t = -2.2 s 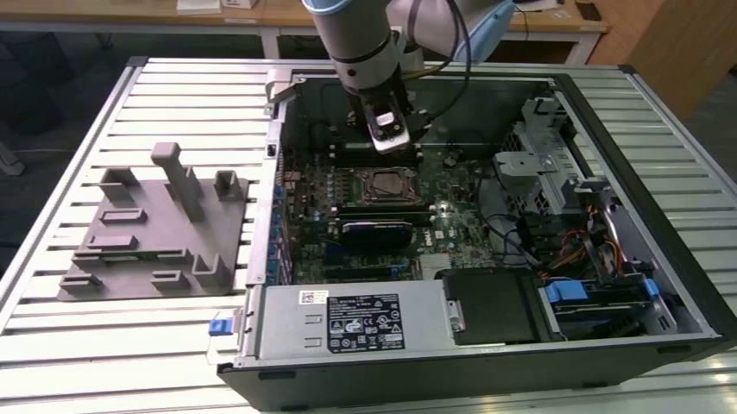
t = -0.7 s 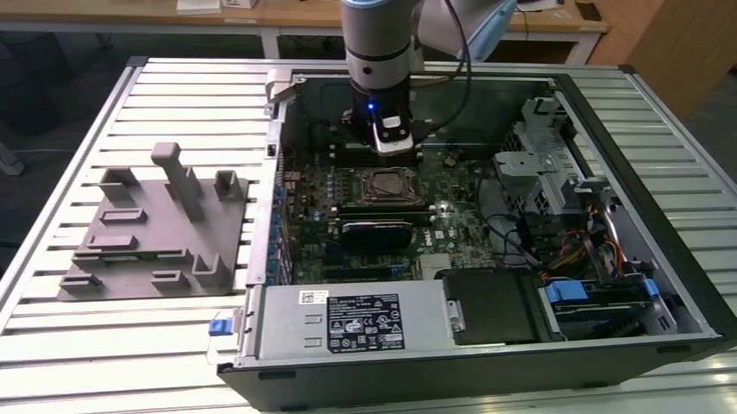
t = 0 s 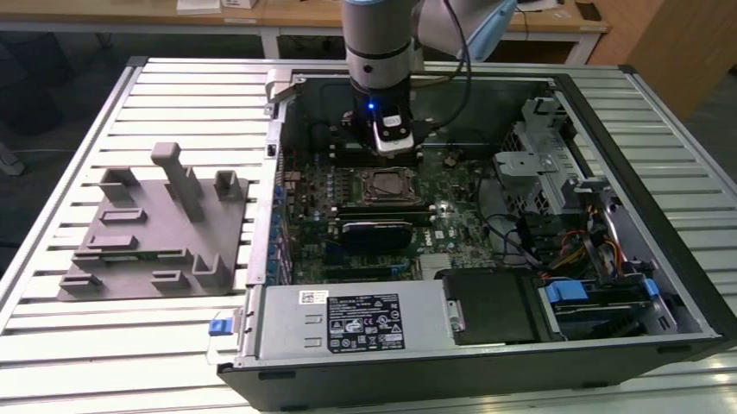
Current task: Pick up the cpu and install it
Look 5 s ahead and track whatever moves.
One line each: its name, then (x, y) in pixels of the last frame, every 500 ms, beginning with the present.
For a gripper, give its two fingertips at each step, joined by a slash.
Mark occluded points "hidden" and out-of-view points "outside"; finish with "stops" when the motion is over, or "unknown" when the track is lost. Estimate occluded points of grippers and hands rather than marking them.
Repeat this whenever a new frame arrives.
gripper: (386, 164)/(385, 164) (386, 168)/(386, 168) (387, 171)/(387, 171) (388, 177)/(387, 177) (388, 181)/(388, 181) (388, 182)/(387, 182) (391, 183)/(391, 183) (392, 183)/(392, 183) (393, 181)/(392, 181) (393, 175)/(393, 175) (394, 173)/(393, 173)

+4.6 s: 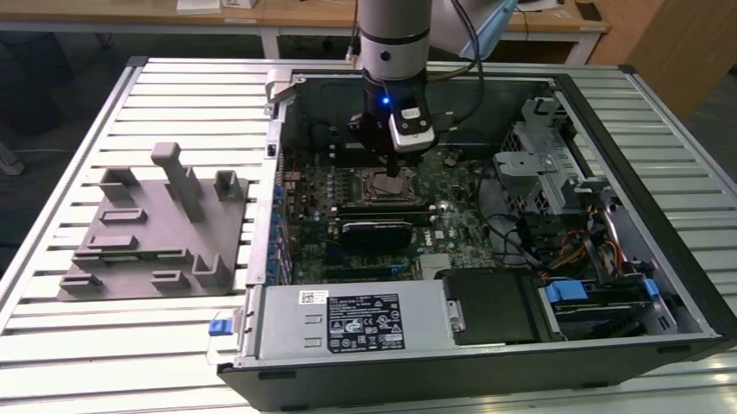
gripper: (394, 174)/(393, 174) (394, 173)/(393, 173) (387, 174)/(386, 174) (381, 174)/(381, 174) (375, 174)/(375, 174) (369, 174)/(369, 174) (364, 173)/(363, 173) (358, 172)/(358, 172) (357, 168)/(357, 168) (358, 162)/(358, 162) (366, 165)/(365, 164)

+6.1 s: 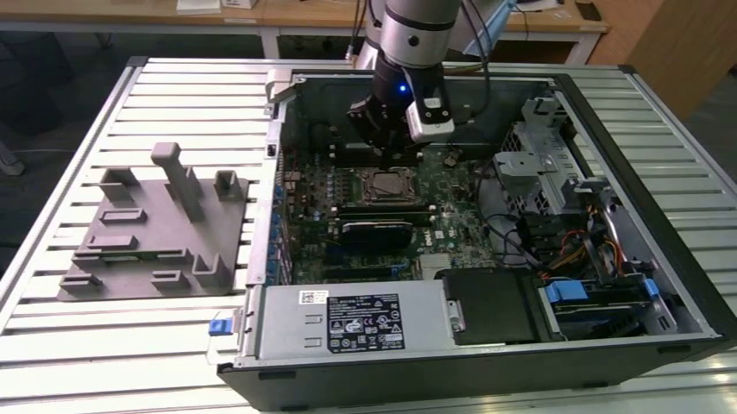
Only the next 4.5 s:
gripper: (385, 167)/(385, 167) (385, 167)/(385, 167) (391, 168)/(390, 168) (394, 170)/(394, 170) (396, 175)/(396, 175) (397, 178)/(397, 178) (397, 180)/(397, 180) (397, 181)/(397, 181) (397, 186)/(396, 186) (394, 191)/(393, 191)

